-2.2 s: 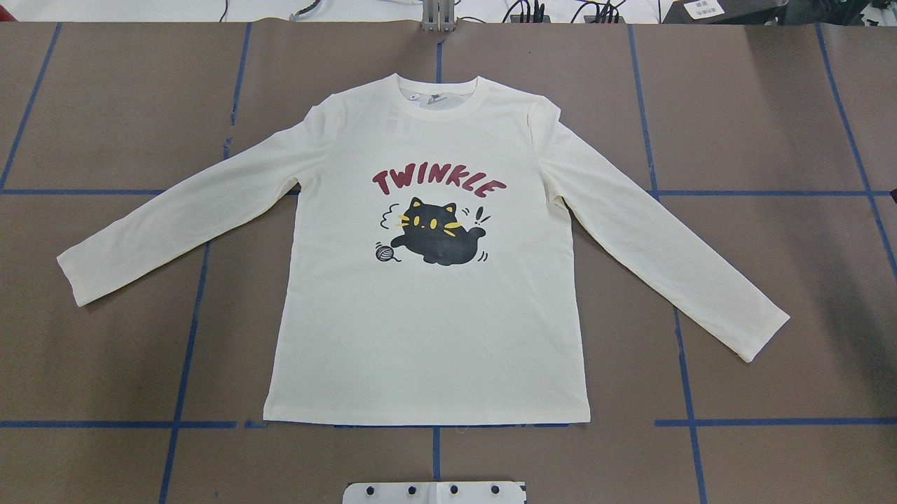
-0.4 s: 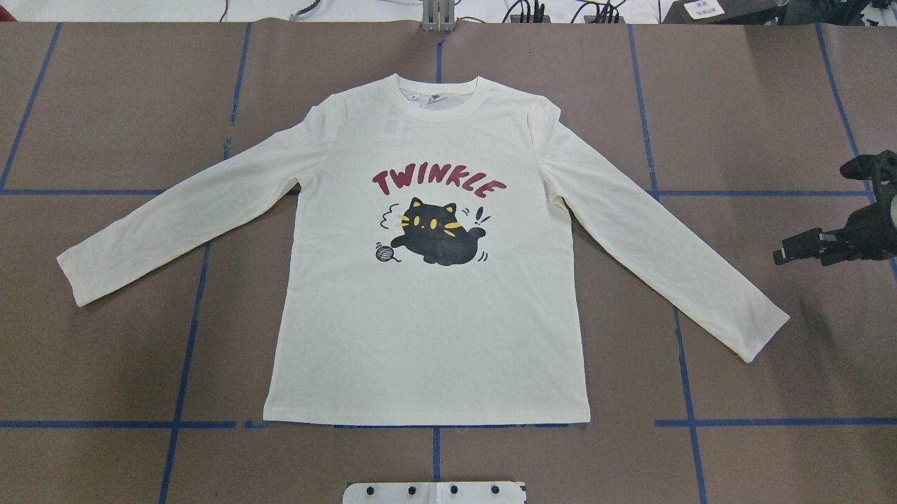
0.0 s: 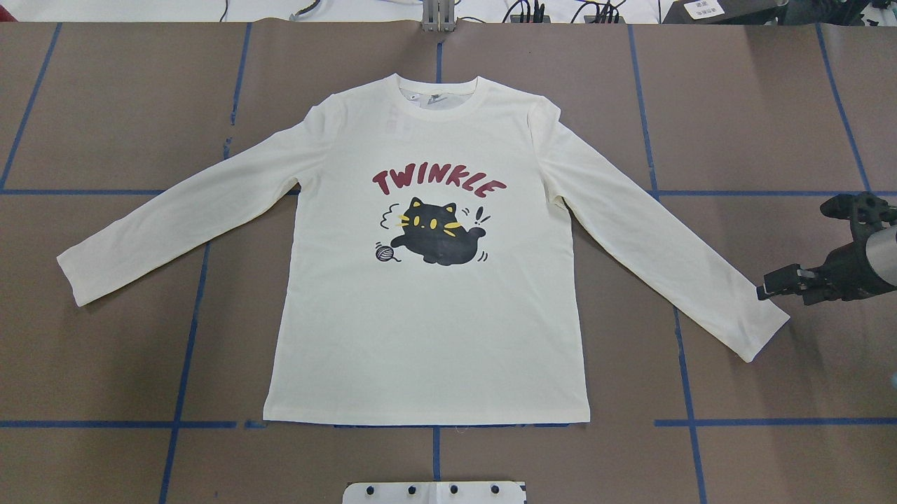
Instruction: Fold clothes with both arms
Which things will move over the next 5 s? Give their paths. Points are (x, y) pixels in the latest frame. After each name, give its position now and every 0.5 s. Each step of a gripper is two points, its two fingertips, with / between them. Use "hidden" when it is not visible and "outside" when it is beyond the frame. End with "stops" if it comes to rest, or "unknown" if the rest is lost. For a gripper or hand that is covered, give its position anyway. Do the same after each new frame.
white long-sleeve shirt: (430, 251) (430, 251) (430, 251) (430, 251) (430, 252) (418, 248) (402, 251) stops
robot's left gripper: outside outside outside outside outside outside outside outside (9, 218)/(52, 226) (40, 260)/(79, 261) (65, 260)/(90, 260)
robot's right gripper: (759, 295)/(803, 299) (760, 303)/(804, 310) (759, 312)/(800, 318) (767, 318)/(788, 321) (767, 325)/(768, 325) (631, 239)/(632, 239) (414, 134)/(414, 134) (287, 175)/(296, 178) (260, 154)/(313, 172) (383, 141)/(432, 162) (397, 146)/(445, 167)

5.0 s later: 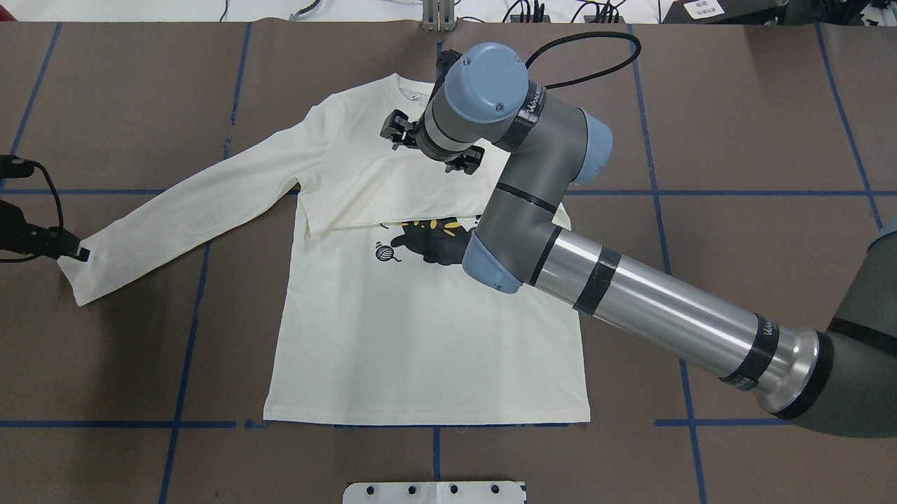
white long-sleeve shirt: (401, 251) (407, 250) (414, 250) (428, 254) (433, 258) stops
robot's left gripper: (65, 260)/(90, 260) (94, 250)/(96, 250) (208, 174)/(209, 173) (416, 141)/(418, 140) (548, 171)/(551, 170) (464, 190)/(496, 175) (361, 208)/(392, 195) (343, 218)/(376, 205) (341, 221)/(376, 207) (340, 222)/(375, 208) (329, 262)/(364, 245)
robot's right gripper: (397, 146)/(445, 167) (400, 143)/(448, 164) (530, 122)/(577, 139) (687, 134)/(734, 139) (719, 141)/(765, 146) (661, 158)/(707, 169) (556, 287)/(603, 308) (535, 400)/(581, 424) (552, 413)/(589, 432) (580, 413)/(586, 416) (582, 413)/(584, 414)

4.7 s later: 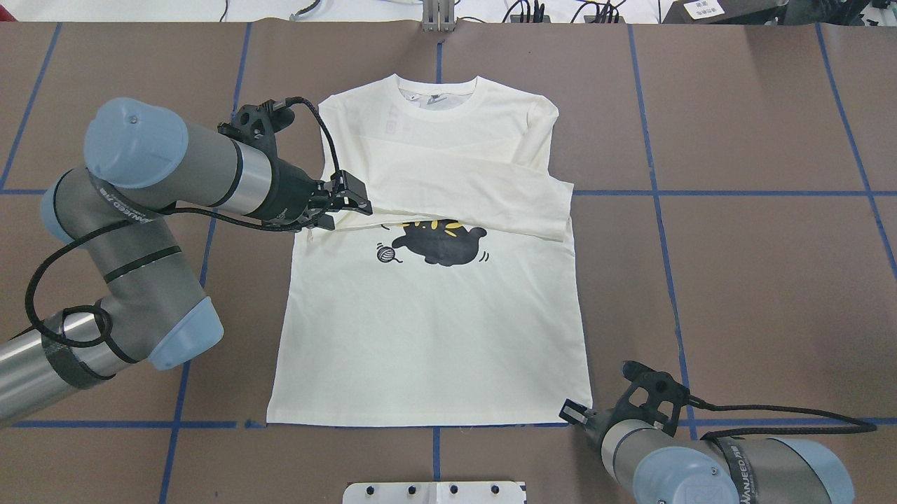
white long-sleeve shirt: (435, 258) (435, 258) (435, 258) (435, 258) (435, 260) (435, 268) (439, 276) (440, 254) (436, 223) (434, 213) (433, 211)
robot's left gripper: (336, 224)/(371, 209) (308, 335)/(344, 318) (264, 415)/(301, 397) (268, 425)/(294, 413) (282, 419)/(282, 419) (267, 434)/(268, 434) (279, 467)/(279, 466) (324, 280)/(324, 280) (306, 177)/(306, 176) (301, 168)/(302, 168) (289, 155)/(290, 155)
robot's right gripper: (584, 414)/(585, 414) (581, 413)/(583, 414) (581, 414)/(582, 415) (580, 413)/(582, 413) (579, 414)/(581, 414) (587, 426)/(589, 426) (606, 428)/(607, 429) (570, 285)/(571, 286) (559, 155)/(560, 155) (545, 126)/(546, 126) (540, 124)/(541, 125)

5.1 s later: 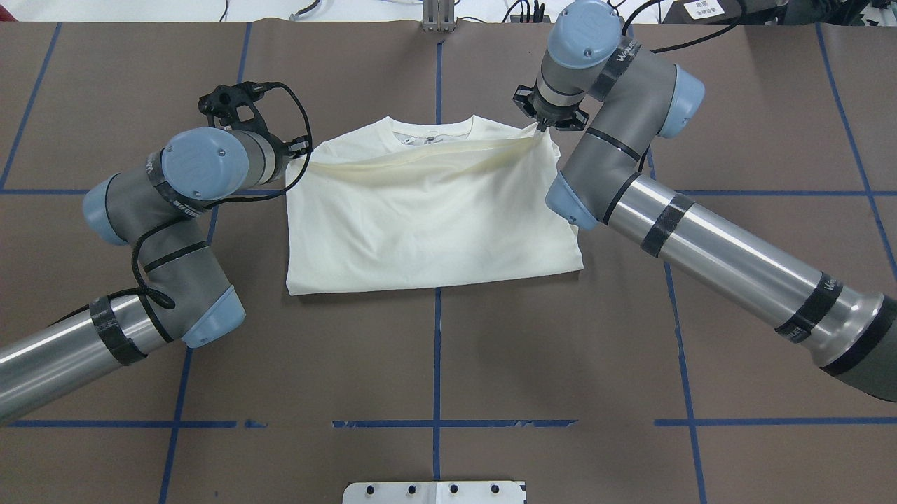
white long-sleeve shirt: (433, 210) (433, 209) (433, 209) (433, 209) (433, 209) (435, 210) (454, 220) (513, 299) (539, 359) stops
robot's left gripper: (290, 155)/(291, 155) (285, 157)/(300, 152) (284, 155)/(306, 147) (283, 160)/(306, 152) (279, 162)/(302, 153) (274, 164)/(297, 156) (274, 165)/(296, 156) (284, 170)/(307, 162) (311, 211)/(337, 201) (356, 305)/(385, 290) (369, 333)/(391, 323)
robot's right gripper: (541, 127)/(542, 127) (527, 120)/(541, 126) (539, 147)/(568, 161) (558, 210)/(591, 233) (553, 249)/(585, 271) (564, 264)/(575, 272) (601, 283)/(602, 284) (627, 427)/(629, 428) outside (610, 403)/(657, 434) (616, 334)/(662, 366)

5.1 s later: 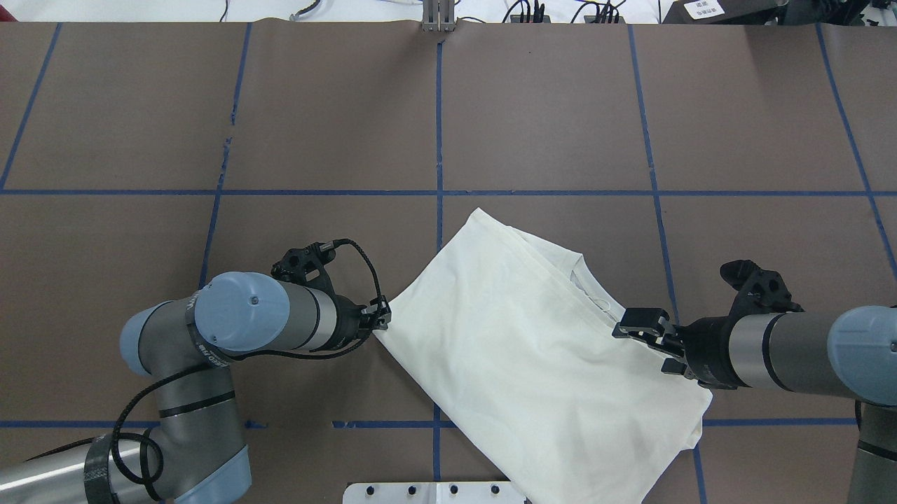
white long-sleeve shirt: (537, 364) (537, 364) (537, 364) (537, 364) (537, 364) (536, 363) (523, 353) (471, 300) (428, 251) (416, 237) (416, 237)
robot's left gripper: (368, 331)/(387, 322) (369, 308)/(369, 308) (365, 294)/(366, 294) (364, 314)/(391, 302) (369, 332)/(396, 319) (373, 332)/(391, 323) (371, 307)/(371, 307) (327, 203)/(327, 203) (352, 106)/(352, 105) (341, 129)/(355, 120) (322, 149)/(340, 138)
robot's right gripper: (616, 331)/(661, 364) (616, 330)/(661, 363) (616, 331)/(660, 363) (616, 303)/(659, 338) (609, 277)/(650, 313) (604, 275)/(645, 312) (602, 274)/(643, 311) (600, 274)/(640, 310) (577, 265)/(617, 302) (501, 255)/(541, 295) (449, 291)/(486, 332)

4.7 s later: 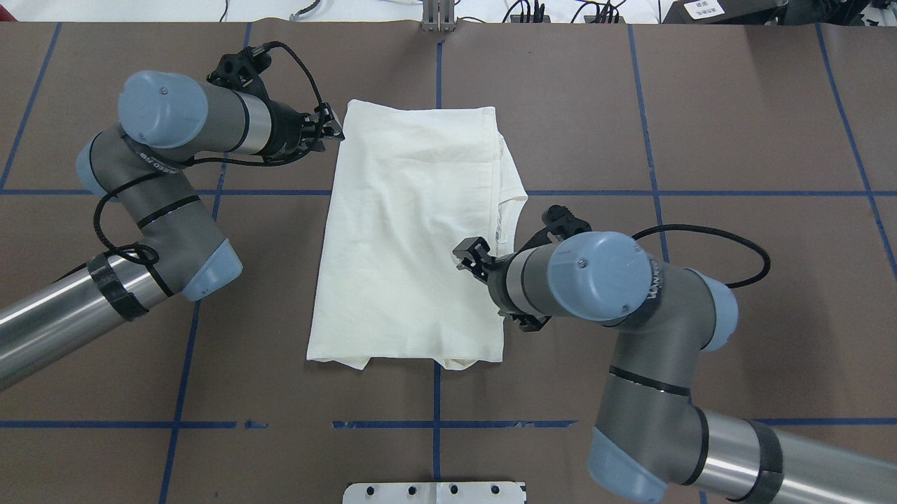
white long-sleeve shirt: (416, 237) (416, 237) (416, 237) (416, 237) (416, 237) (419, 238) (430, 252) stops
robot's left gripper: (326, 144)/(343, 134) (322, 151)/(340, 140) (322, 155)/(341, 144) (324, 157)/(343, 146) (324, 158)/(344, 147) (327, 159)/(347, 147) (325, 215)/(345, 201) (322, 339)/(344, 321) (328, 390)/(352, 372) (336, 395)/(358, 379) (348, 389)/(353, 385)
robot's right gripper: (465, 266)/(504, 308) (445, 310)/(481, 350) (449, 330)/(485, 369) (458, 334)/(488, 367) (470, 344)/(480, 355) (481, 348)/(483, 350) (497, 360)/(498, 362) (500, 366)/(502, 368) stops

